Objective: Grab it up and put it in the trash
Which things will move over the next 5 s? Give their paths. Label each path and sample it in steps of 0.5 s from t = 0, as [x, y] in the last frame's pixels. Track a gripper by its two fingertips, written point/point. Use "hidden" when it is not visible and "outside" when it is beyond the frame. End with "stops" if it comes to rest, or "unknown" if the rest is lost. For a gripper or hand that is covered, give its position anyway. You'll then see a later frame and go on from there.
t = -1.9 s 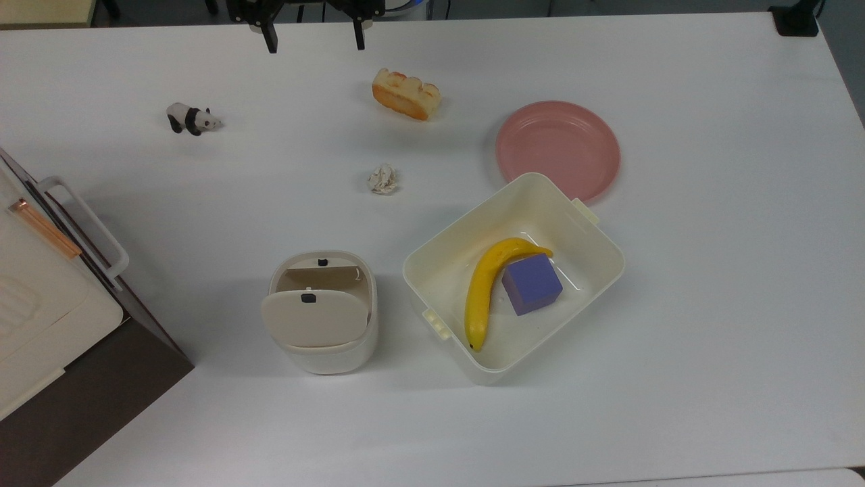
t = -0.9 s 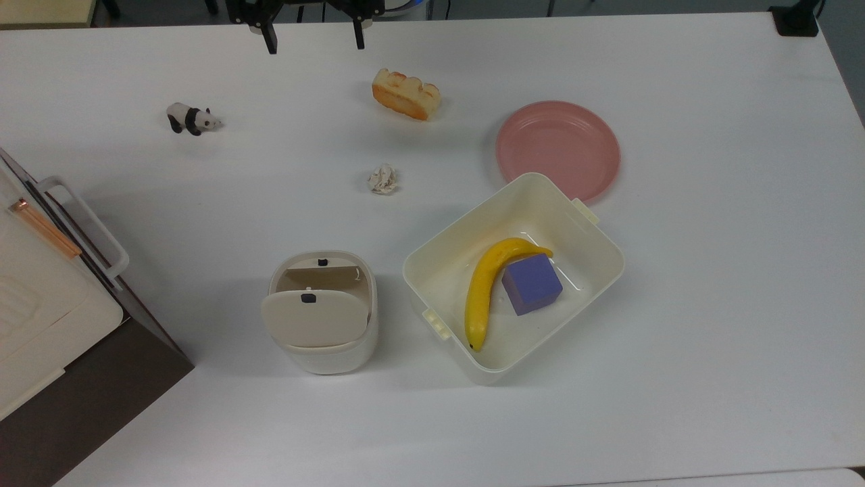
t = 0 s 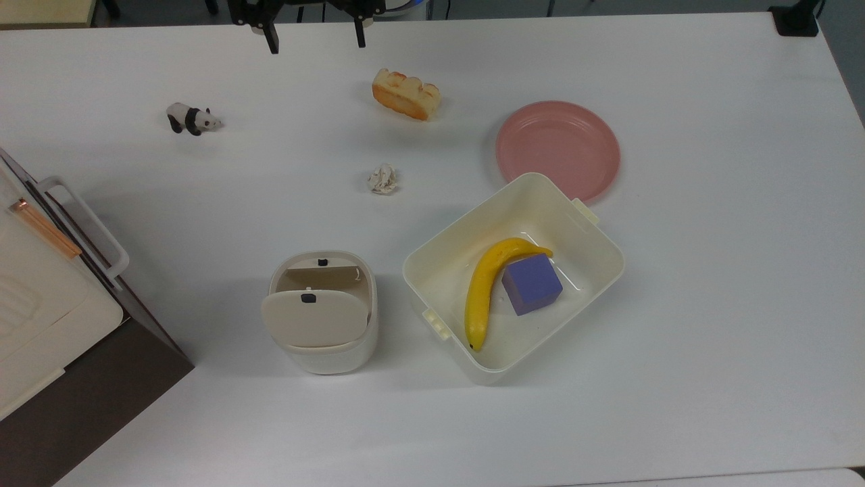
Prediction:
gripper: [279, 49]/[357, 43] [279, 49]/[357, 43] [279, 50]/[357, 42] [280, 51]/[357, 43] [289, 83]/[363, 75] [293, 180]/[361, 179] [317, 187]/[380, 184] [336, 172]/[395, 167] [351, 176]/[402, 166] [361, 175]/[399, 166] [369, 175]/[385, 171]

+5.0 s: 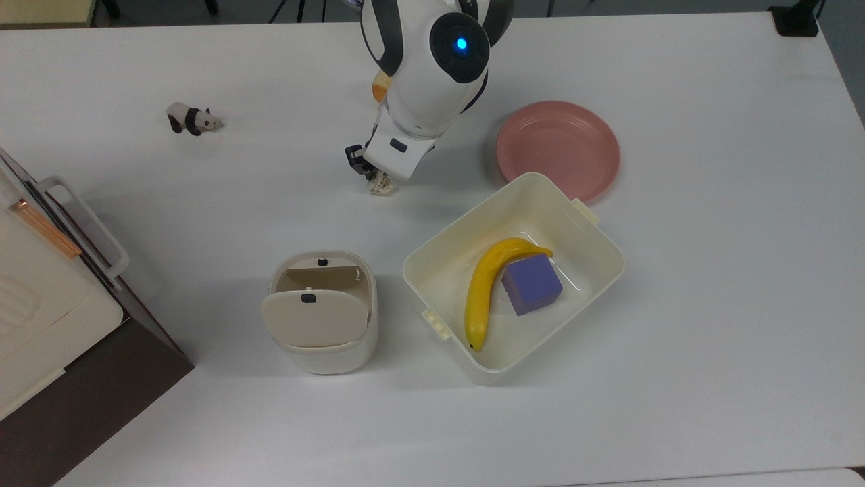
crumpled white paper ball: [383, 181] [366, 191] [343, 185] [327, 224] [322, 264] [322, 278] hidden hidden hidden hidden hidden
gripper: [369, 175]/[385, 171] [358, 180]/[367, 178] [335, 163]/[347, 162] [317, 211]/[330, 211] [320, 256]/[332, 257] [315, 265]/[331, 266] [286, 258]/[349, 264] [232, 149]/[309, 152] [245, 63]/[325, 64] [249, 25]/[328, 23] [264, 35]/[342, 31]

